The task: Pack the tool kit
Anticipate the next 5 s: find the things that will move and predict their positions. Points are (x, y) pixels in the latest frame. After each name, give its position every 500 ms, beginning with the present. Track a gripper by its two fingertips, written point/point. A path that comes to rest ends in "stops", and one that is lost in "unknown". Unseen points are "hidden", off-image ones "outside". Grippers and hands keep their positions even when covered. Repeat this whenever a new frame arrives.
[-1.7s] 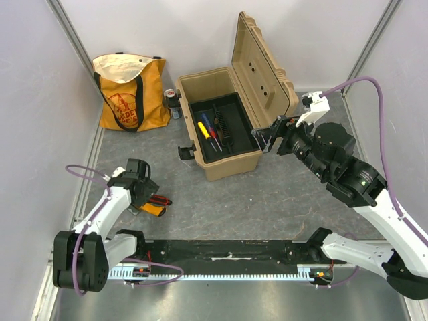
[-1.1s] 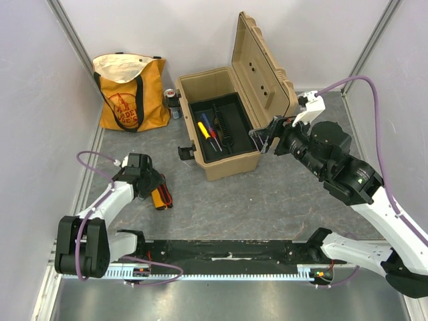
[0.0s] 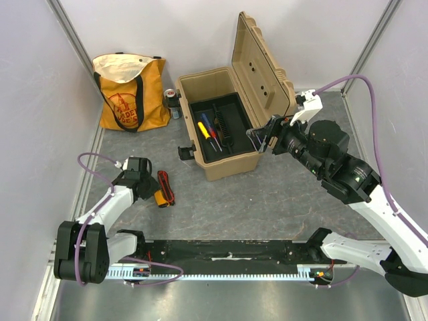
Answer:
orange utility knife: (157, 193) (158, 180) (178, 154) (220, 123) (238, 119) (237, 125) stops
robot's left gripper: (154, 193)/(158, 189) (152, 192)/(157, 188) (169, 148)/(174, 145) (223, 116)/(228, 113) (235, 120)/(241, 117) (235, 122)/(240, 119) (234, 122)/(244, 116) (229, 106)/(239, 103) (169, 129)/(180, 124) (148, 178)/(159, 173) (160, 189)/(170, 184)
robot's right gripper: (249, 130)/(269, 127) (250, 130)/(269, 127) (250, 130)/(270, 126) (255, 129)/(275, 126) (261, 130)/(281, 127) (264, 130)/(284, 128) (266, 132)/(287, 129) (266, 132)/(286, 129) (261, 131)/(282, 129) stops

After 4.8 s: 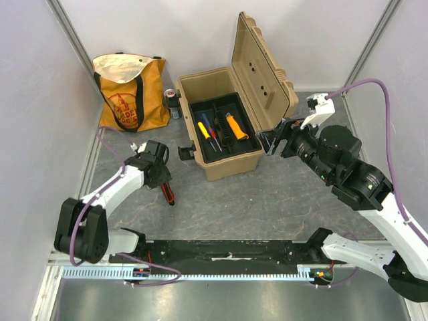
red and black utility knife: (166, 187) (166, 187) (162, 169) (187, 114) (228, 106) (237, 130) (236, 129) (232, 126) stops
robot's left gripper: (156, 185)/(167, 180) (163, 187)/(168, 185) (157, 165)/(163, 162) (186, 114)/(192, 112) (227, 106)/(233, 104) (235, 125)/(240, 123) (231, 125)/(239, 122) (227, 121)/(239, 116) (208, 113)/(220, 109) (183, 134)/(193, 129) (170, 136)/(180, 132)
robot's right gripper: (258, 131)/(279, 128) (263, 131)/(283, 128) (265, 131)/(286, 127) (267, 130)/(288, 127) (280, 126)/(300, 122) (289, 128)/(309, 124) (292, 128)/(313, 125) (294, 127)/(315, 125) (280, 119)/(305, 119) (274, 99)/(301, 97) (269, 97)/(291, 94)

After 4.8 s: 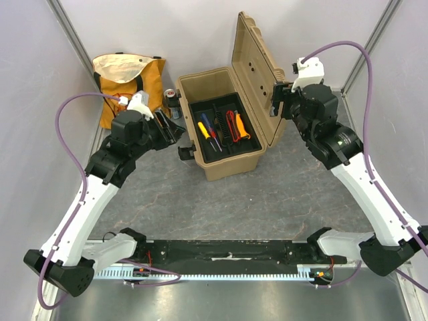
tan toolbox with hinged lid: (236, 107) (229, 110) (223, 114) (222, 120) stops
robot's left gripper: (174, 133)/(185, 129) (160, 139)/(173, 133) (152, 140)/(171, 130) (154, 143)/(173, 132) (168, 137)/(183, 127) (160, 161)/(171, 148) (178, 172)/(180, 158) (190, 161)/(189, 148) (190, 155)/(189, 145) (194, 155)/(194, 153) (201, 162)/(200, 159)
robot's right gripper: (272, 96)/(296, 94) (260, 99)/(279, 95) (231, 117)/(250, 107) (234, 126)/(254, 118) (224, 136)/(243, 128) (219, 142)/(236, 134) (212, 140)/(228, 133) stops

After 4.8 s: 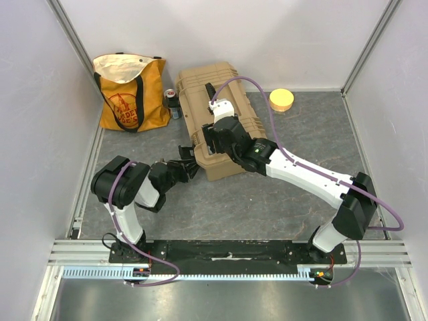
robot's left gripper: (202, 162)/(201, 159) (201, 163)/(200, 159) (193, 156)/(193, 153) (190, 157)/(191, 155) (189, 155)/(190, 153) (188, 154)/(189, 152) (188, 154)/(189, 152) (187, 155)/(188, 153) (186, 156)/(187, 153) (181, 149)/(183, 147) (180, 149)/(182, 147)
robot's right gripper: (209, 140)/(226, 134) (209, 140)/(226, 134) (209, 140)/(226, 134) (201, 144)/(218, 135) (197, 143)/(214, 133) (197, 134)/(211, 128) (196, 136)/(209, 129) (196, 136)/(208, 130) (196, 135)/(208, 131) stops

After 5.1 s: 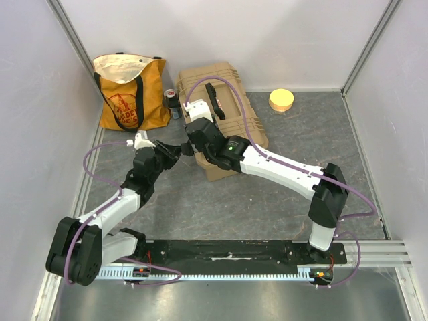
robot's left gripper: (179, 149)/(181, 147) (177, 150)/(179, 148) (174, 150)/(178, 146) (183, 153)/(187, 150) (182, 152)/(185, 149) (181, 149)/(185, 147) (181, 148)/(185, 146) (179, 148)/(182, 147) (172, 159)/(173, 158) (180, 153)/(180, 153) (183, 158)/(183, 158)
robot's right gripper: (197, 139)/(209, 133) (197, 140)/(209, 134) (197, 139)/(209, 134) (196, 139)/(208, 134) (196, 139)/(208, 133) (210, 134)/(227, 127) (267, 127)/(286, 125) (270, 139)/(287, 136) (271, 144)/(287, 141) (271, 145)/(286, 141) (270, 147)/(283, 144)

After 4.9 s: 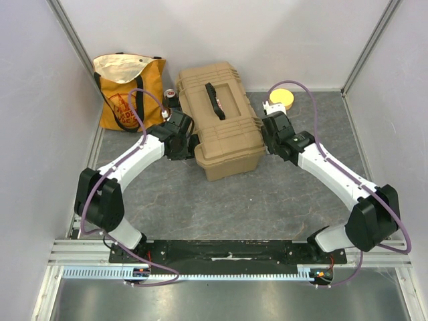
tan toolbox with hinged lid: (221, 122) (221, 122) (222, 121) (223, 119) (223, 119) (223, 119) (227, 122) (246, 137) (260, 144) stops
robot's left gripper: (182, 158)/(182, 158) (187, 158)/(187, 158) (195, 150)/(195, 150) (180, 137)/(180, 137) (153, 140)/(172, 131) (155, 140)/(174, 133) (156, 141)/(174, 133) (160, 144)/(176, 135) (186, 148)/(195, 140) (206, 136)/(210, 128) (216, 126)/(218, 118)
robot's right gripper: (271, 147)/(284, 144) (270, 150)/(281, 146) (269, 151)/(281, 147) (268, 130)/(283, 128) (219, 120)/(240, 110) (217, 106)/(229, 101) (224, 104)/(227, 103) (249, 124)/(253, 123) (263, 134)/(272, 134) (272, 113)/(287, 114) (275, 113)/(291, 114)

